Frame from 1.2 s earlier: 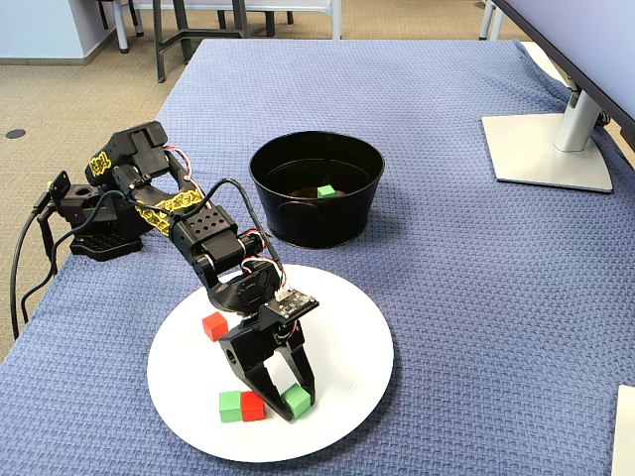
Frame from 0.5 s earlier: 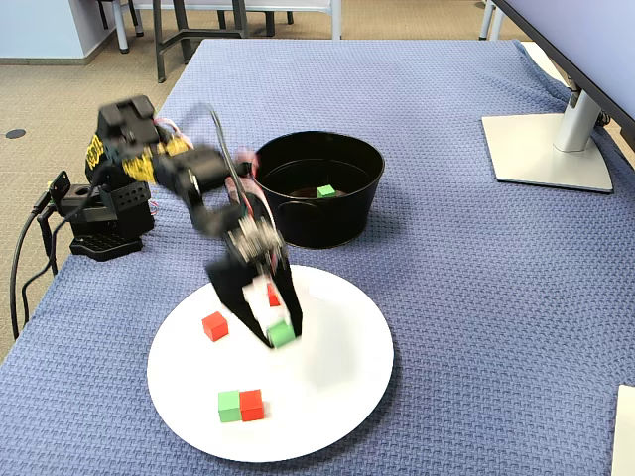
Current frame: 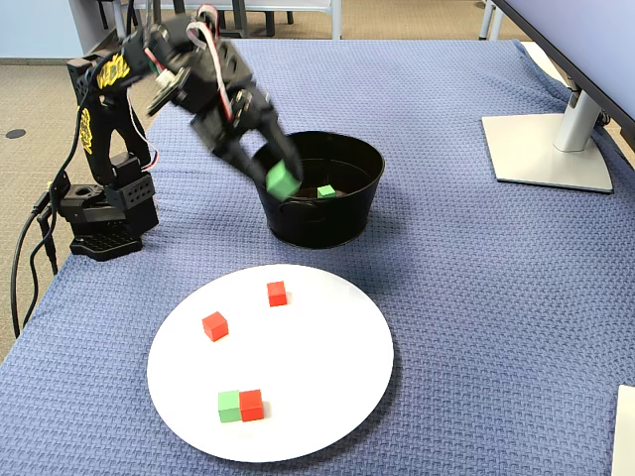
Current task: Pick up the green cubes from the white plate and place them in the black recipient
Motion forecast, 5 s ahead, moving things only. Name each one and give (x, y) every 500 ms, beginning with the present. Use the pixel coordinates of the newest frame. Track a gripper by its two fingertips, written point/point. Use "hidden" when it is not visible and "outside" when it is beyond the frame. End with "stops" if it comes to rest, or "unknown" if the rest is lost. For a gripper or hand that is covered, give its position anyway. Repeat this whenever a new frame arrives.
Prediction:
green cube: (229, 407) (229, 407) (229, 407) (229, 407) (229, 407) (229, 407) (229, 407) (229, 407) (229, 407) (229, 407) (237, 357)
gripper: (283, 195)/(287, 192) (316, 140)/(321, 136) (295, 181)/(321, 160) (241, 303)/(275, 284) (222, 310)/(234, 306) (199, 353)/(200, 353) (200, 381)/(228, 375) (204, 396)/(233, 389) (211, 412)/(243, 403) (216, 421)/(248, 412) (210, 425)/(230, 420)

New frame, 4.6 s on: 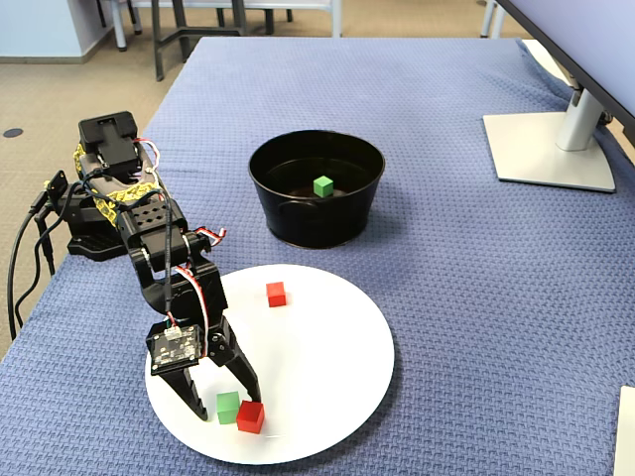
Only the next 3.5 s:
green cube: (229, 407) (239, 345) (248, 283) (258, 221) (314, 137) hidden hidden hidden
gripper: (213, 424)/(245, 415) (210, 425)/(226, 420) (209, 420)/(213, 419) (252, 244)/(256, 241) (317, 146)/(319, 144) (314, 151)/(344, 130) (251, 169)/(260, 164) (208, 196)/(208, 196)

